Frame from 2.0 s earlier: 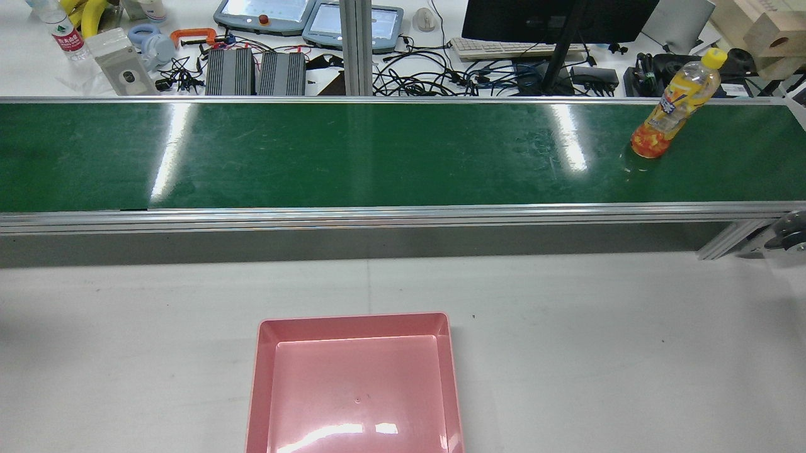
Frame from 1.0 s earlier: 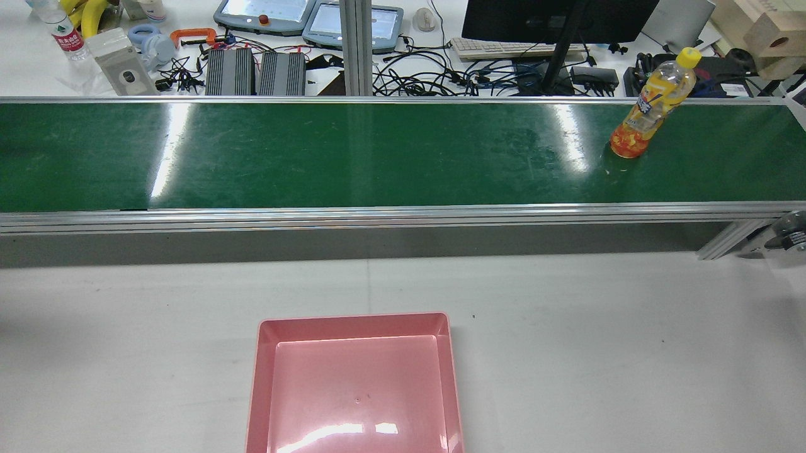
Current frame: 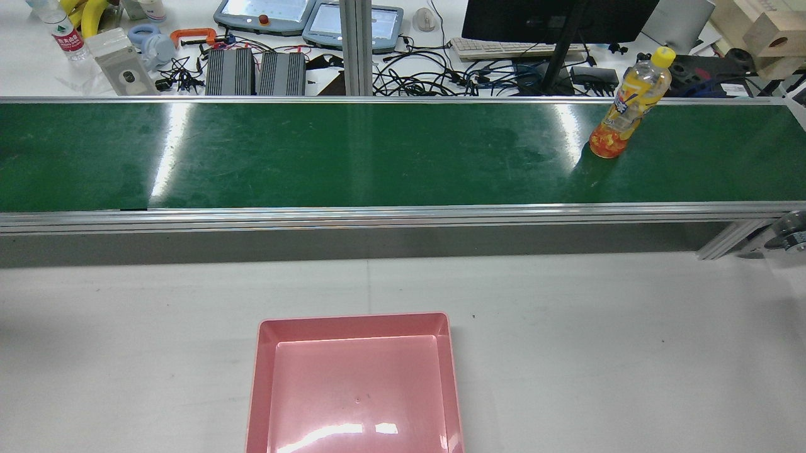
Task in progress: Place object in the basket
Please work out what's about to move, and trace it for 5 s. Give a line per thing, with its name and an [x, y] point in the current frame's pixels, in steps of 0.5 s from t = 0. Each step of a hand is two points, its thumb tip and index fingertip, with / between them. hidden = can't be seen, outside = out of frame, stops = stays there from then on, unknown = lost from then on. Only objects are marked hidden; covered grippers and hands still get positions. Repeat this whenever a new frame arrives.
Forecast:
orange drink bottle with yellow cap: [631, 104] [620, 104] [607, 104] [595, 103] [583, 103] [572, 103] [560, 103] [548, 103] [535, 103] [523, 103] [511, 103]

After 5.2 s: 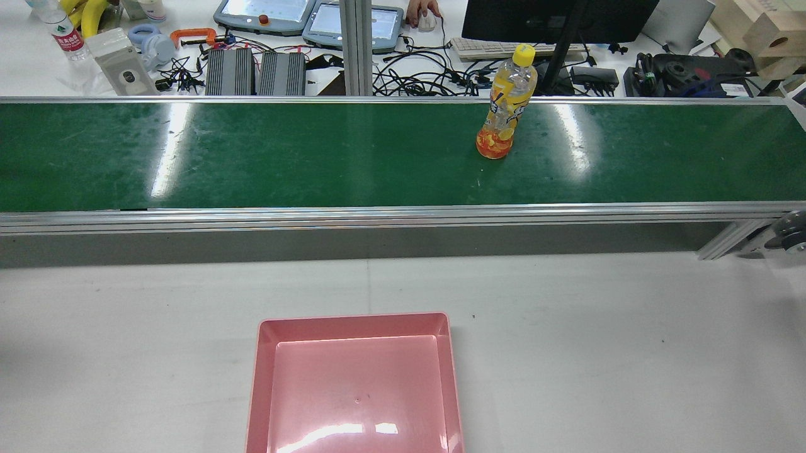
orange drink bottle with yellow cap: [506, 103] [494, 103] [481, 103] [469, 103] [457, 102] [445, 102] [432, 102] [419, 102] [405, 102] [393, 102] [380, 102]

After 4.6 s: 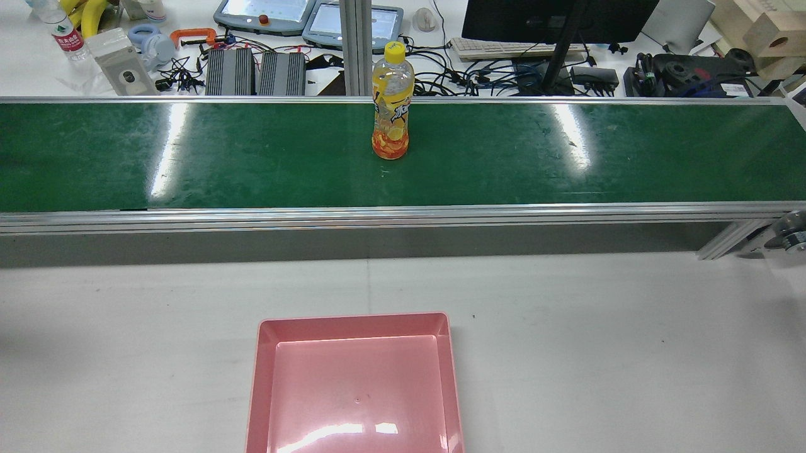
orange drink bottle with yellow cap: [392, 102] [379, 102] [366, 102] [354, 102] [340, 102] [327, 102] [314, 102] [300, 102] [286, 102] [273, 101] [259, 101]
left five-fingered robot hand: outside outside outside outside outside outside outside outside [4, 91]/[37, 11] [25, 81]/[50, 4] [55, 79]/[76, 1]

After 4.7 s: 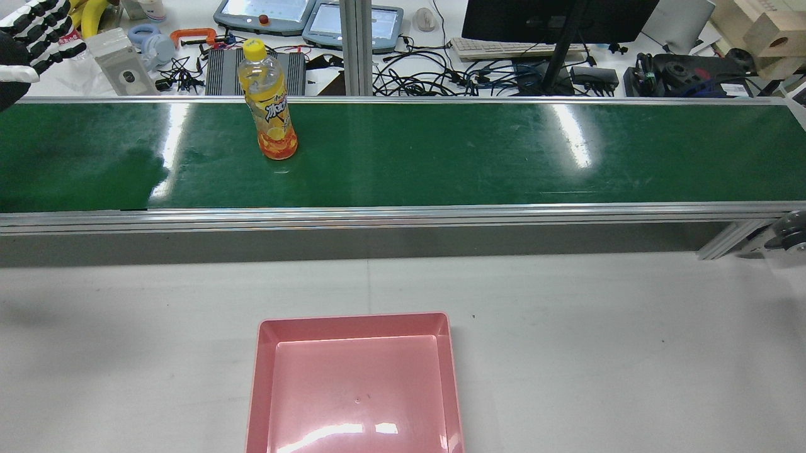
orange drink bottle with yellow cap: [268, 101] [254, 101] [239, 101] [225, 101] [210, 101] [196, 100] [183, 99] [168, 100] [159, 102] [191, 135] [264, 225]
left five-fingered robot hand: [37, 76]/[58, 0] [65, 81]/[86, 1] [94, 87]/[114, 2] [118, 93]/[134, 7] [139, 100]/[151, 14] [155, 108]/[164, 22] [171, 119]/[183, 35] [182, 116]/[193, 61] [185, 102]/[193, 84] [220, 136]/[232, 111] [295, 232]/[313, 201]

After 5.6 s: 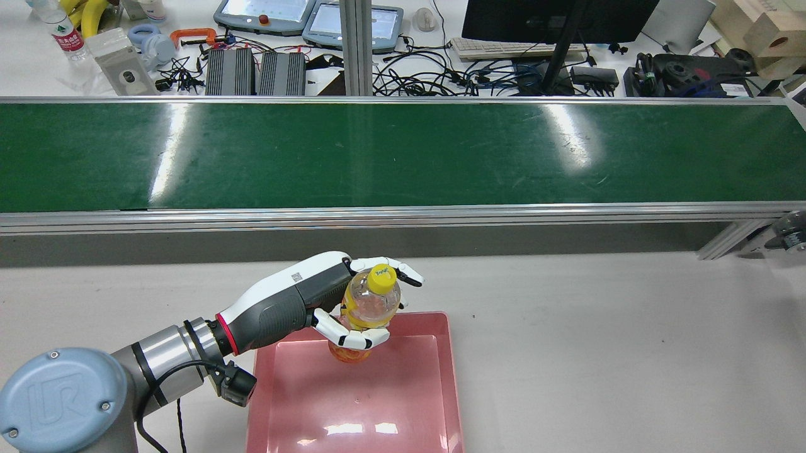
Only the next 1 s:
orange drink bottle with yellow cap: [365, 312] [364, 419] [338, 426]
left five-fingered robot hand: [385, 335]/[419, 282] [373, 386]/[418, 246] [368, 375]/[413, 231]

